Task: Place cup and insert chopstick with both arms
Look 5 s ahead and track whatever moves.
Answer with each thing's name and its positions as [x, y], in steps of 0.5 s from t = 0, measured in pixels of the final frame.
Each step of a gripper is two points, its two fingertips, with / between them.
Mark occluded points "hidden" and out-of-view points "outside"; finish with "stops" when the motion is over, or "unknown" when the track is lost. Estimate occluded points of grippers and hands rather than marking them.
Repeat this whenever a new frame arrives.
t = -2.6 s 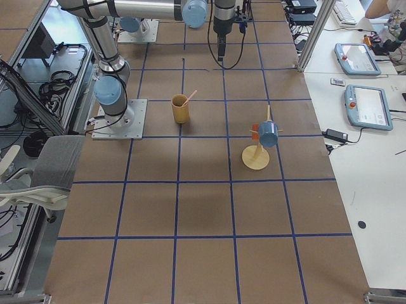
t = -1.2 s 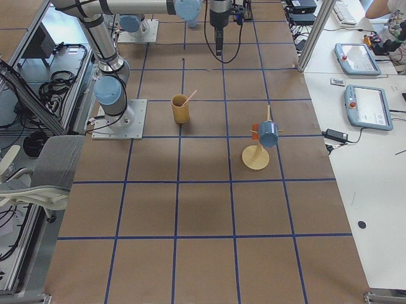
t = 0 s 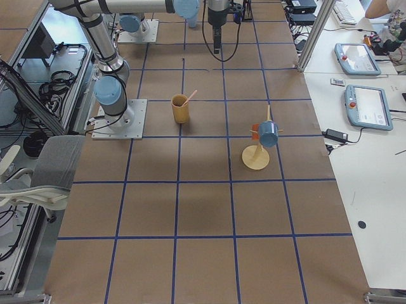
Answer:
robot's left gripper: outside outside outside outside outside/[213, 1] [208, 6]/[206, 14] [206, 6]/[204, 14] [204, 10]/[202, 16] [202, 14]/[201, 17] [202, 15]/[202, 15] [202, 11]/[202, 11]
robot's right gripper: [216, 40]/[217, 53] [215, 41]/[216, 54] [213, 44]/[214, 57] [213, 46]/[213, 58] [211, 60]/[210, 73] [204, 80]/[199, 93] [200, 85]/[195, 96] [197, 90]/[195, 94] [196, 91]/[195, 94] [196, 92]/[196, 93] [198, 89]/[197, 90]

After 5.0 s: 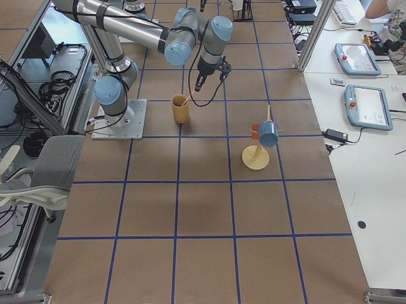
pink chopstick: [187, 101] [193, 90] [202, 78] [212, 64] [219, 51] [219, 49] [219, 46] [219, 47] stops
light blue cup: hidden hidden [192, 20] [192, 20] [192, 19] [194, 16] [197, 13] [208, 24] [219, 36] [227, 45] [227, 50]
robot's left gripper: [202, 11]/[201, 11] [199, 9]/[199, 11] [195, 6]/[195, 14] [190, 11]/[190, 19] [188, 15]/[188, 20] [190, 16]/[190, 17] [196, 12]/[196, 12] [206, 18]/[206, 19] [219, 30]/[220, 30] [227, 41]/[228, 41] [229, 47]/[229, 47]
robot's right gripper: [198, 88]/[197, 90] [202, 77]/[201, 79] [213, 61]/[212, 63] [225, 49]/[224, 51] [225, 35]/[225, 36] [225, 31]/[225, 33] [224, 29]/[223, 30] [224, 29]/[224, 30] stops

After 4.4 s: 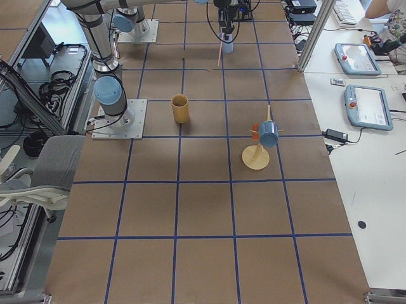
pink chopstick: [220, 49] [220, 50] [220, 51] [219, 50] [219, 50] [221, 48] [226, 43] [230, 38] [229, 38] stops
light blue cup: [227, 44] [227, 49] [228, 54] [228, 56] [229, 58] stops
robot's left gripper: [226, 38]/[227, 38] [229, 45]/[229, 46] [228, 49]/[228, 49] [228, 50]/[229, 51] [228, 45]/[232, 50] [226, 34]/[229, 41] [221, 18]/[223, 25] [212, 0]/[212, 7] outside outside outside
robot's right gripper: [225, 31]/[225, 32] [225, 32]/[225, 33] [225, 33]/[224, 34] [225, 34]/[224, 35] [224, 32]/[224, 33] [226, 30]/[225, 31] [232, 24]/[232, 25] [234, 21]/[234, 22] [227, 25]/[227, 26] [229, 23]/[229, 24] [229, 22]/[229, 23]

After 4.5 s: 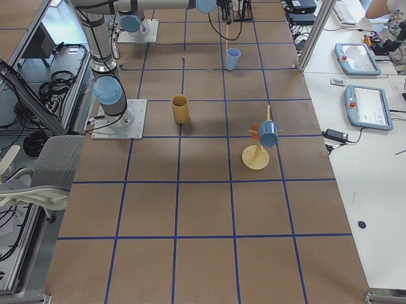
pink chopstick: [227, 39] [226, 37] [226, 34] [226, 33] [230, 37] [234, 41] [233, 46] [231, 52] [229, 57] stops
robot's right gripper: [229, 23]/[229, 25] [229, 22]/[229, 23] [224, 19]/[223, 20] [229, 17]/[229, 18] [235, 18]/[234, 19] [235, 26]/[235, 27] [235, 29]/[234, 31] [236, 21]/[233, 33] [229, 26]/[227, 38] [218, 40]/[219, 51] [209, 46]/[211, 58]

